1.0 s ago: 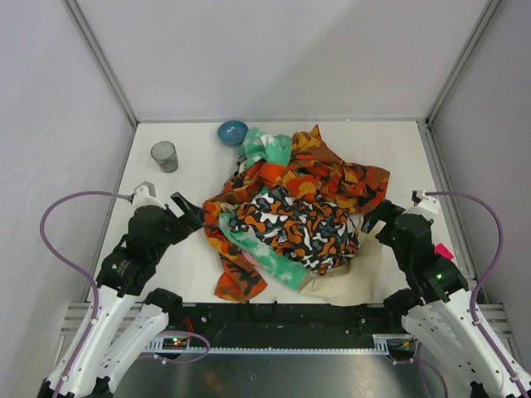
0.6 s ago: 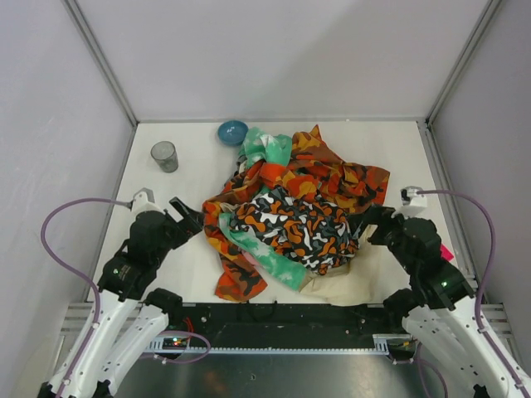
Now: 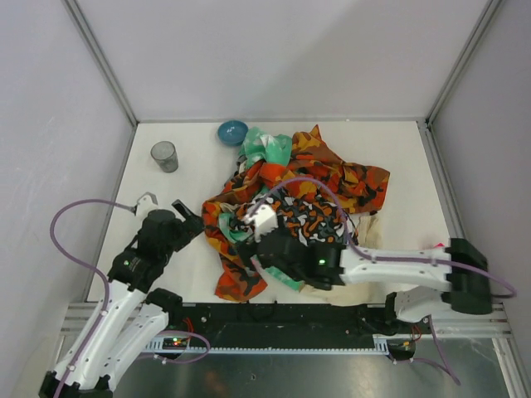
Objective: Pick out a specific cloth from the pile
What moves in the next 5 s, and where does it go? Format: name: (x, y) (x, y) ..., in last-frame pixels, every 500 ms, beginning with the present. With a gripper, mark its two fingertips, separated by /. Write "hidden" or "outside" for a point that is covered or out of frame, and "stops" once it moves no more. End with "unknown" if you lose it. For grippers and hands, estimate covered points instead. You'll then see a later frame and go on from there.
grey cloth: hidden hidden hidden hidden (264, 202) (264, 202) (264, 202) (264, 202) (266, 202) (226, 169) (208, 180)
orange camouflage cloth: (295, 195) (295, 195) (300, 191) (316, 176) (346, 168) (347, 170) (347, 169) (350, 170) stops
green and white cloth: (262, 207) (262, 207) (267, 206) (280, 183) (299, 158) (301, 159) (304, 159) (304, 159) (304, 159) (302, 161) (300, 161)
black, orange and white patterned cloth: (298, 229) (298, 229) (298, 226) (319, 212) (361, 217) (365, 216) (369, 213) stops
left gripper: (176, 202)/(202, 223) (164, 210)/(193, 227) (163, 210)/(193, 226) (162, 211)/(192, 225) (166, 208)/(195, 224) (194, 194)/(218, 215) (219, 179)/(237, 204) (241, 171)/(249, 196) (242, 178)/(247, 189) (210, 149)/(209, 155) (190, 145)/(189, 152)
right gripper: (248, 268)/(233, 244) (218, 264)/(208, 244) (220, 243)/(216, 236) (251, 203)/(247, 197) (346, 175)/(343, 170) (357, 177)/(354, 171) (380, 176)/(372, 157) (370, 207)/(365, 186) (370, 220)/(367, 198) stops

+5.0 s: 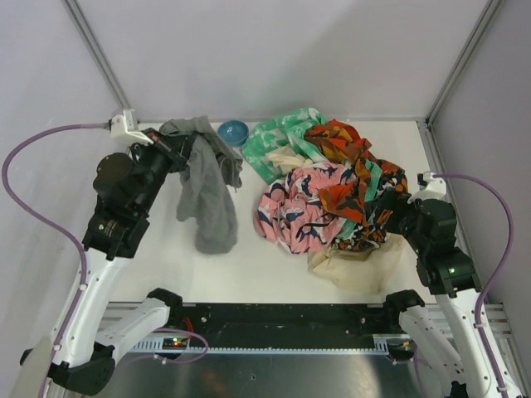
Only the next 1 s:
grey cloth: (207, 181) (222, 219) (223, 219)
left gripper: (189, 145)/(187, 152) (200, 196)/(198, 203) (210, 197)/(220, 217)

